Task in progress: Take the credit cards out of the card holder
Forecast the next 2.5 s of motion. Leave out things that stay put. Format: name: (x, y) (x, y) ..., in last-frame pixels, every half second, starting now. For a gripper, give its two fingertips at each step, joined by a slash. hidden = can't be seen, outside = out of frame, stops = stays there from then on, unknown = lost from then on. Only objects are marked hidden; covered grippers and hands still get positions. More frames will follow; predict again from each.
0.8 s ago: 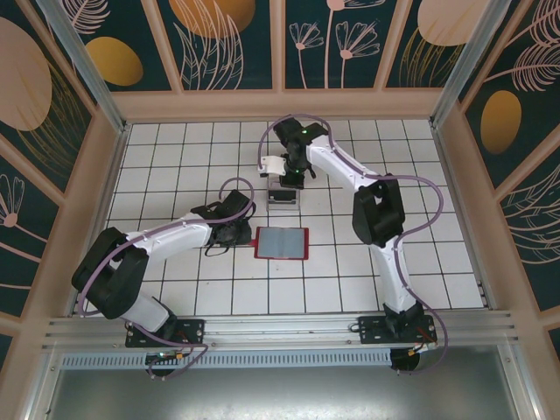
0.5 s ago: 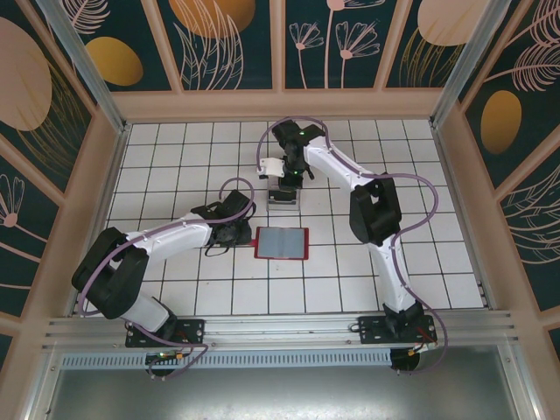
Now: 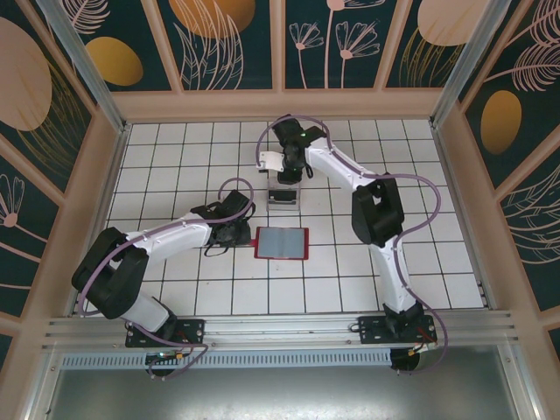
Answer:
robot's left gripper: (234, 237)/(244, 236) (214, 228)/(244, 225) (187, 203)/(217, 201) (156, 197)/(186, 194) (144, 198)/(175, 191) (147, 192)/(178, 186)
robot's right gripper: (284, 179)/(285, 172) (292, 187)/(298, 157) (324, 194)/(346, 172) (372, 201)/(403, 200) (374, 189)/(405, 191) (380, 187)/(410, 192)

